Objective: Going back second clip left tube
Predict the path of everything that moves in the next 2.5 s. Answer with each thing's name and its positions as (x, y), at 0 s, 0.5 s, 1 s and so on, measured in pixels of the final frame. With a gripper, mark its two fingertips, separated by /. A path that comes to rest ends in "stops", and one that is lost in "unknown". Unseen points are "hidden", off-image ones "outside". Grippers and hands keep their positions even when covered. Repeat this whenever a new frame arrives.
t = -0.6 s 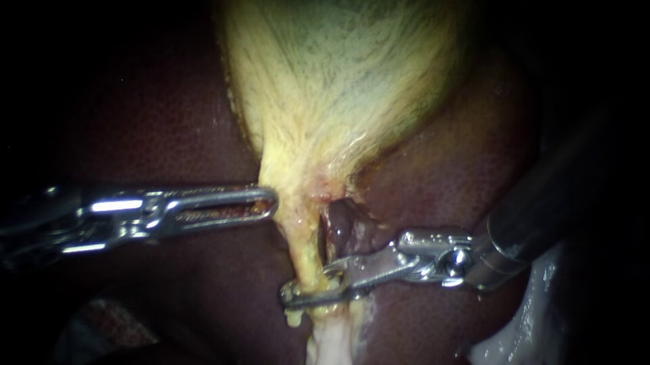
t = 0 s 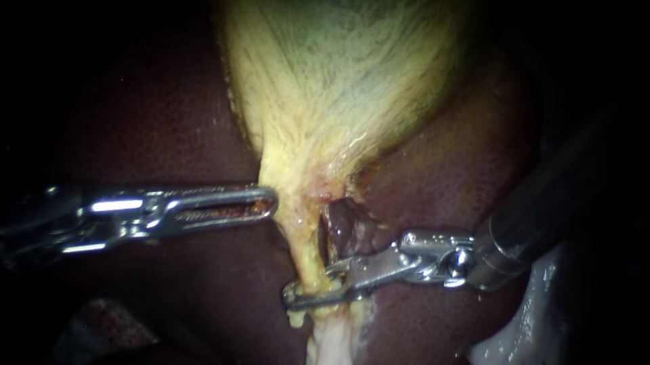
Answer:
left gripper: (277, 200)/(274, 206) (276, 200)/(273, 206) (276, 200)/(273, 206) (275, 200)/(272, 206) (278, 198)/(275, 204) (294, 196)/(290, 202)
right gripper: (285, 290)/(285, 304) (292, 273)/(301, 318) (323, 253)/(331, 308) (361, 233)/(369, 293) (388, 210)/(400, 272) (396, 202)/(408, 266)

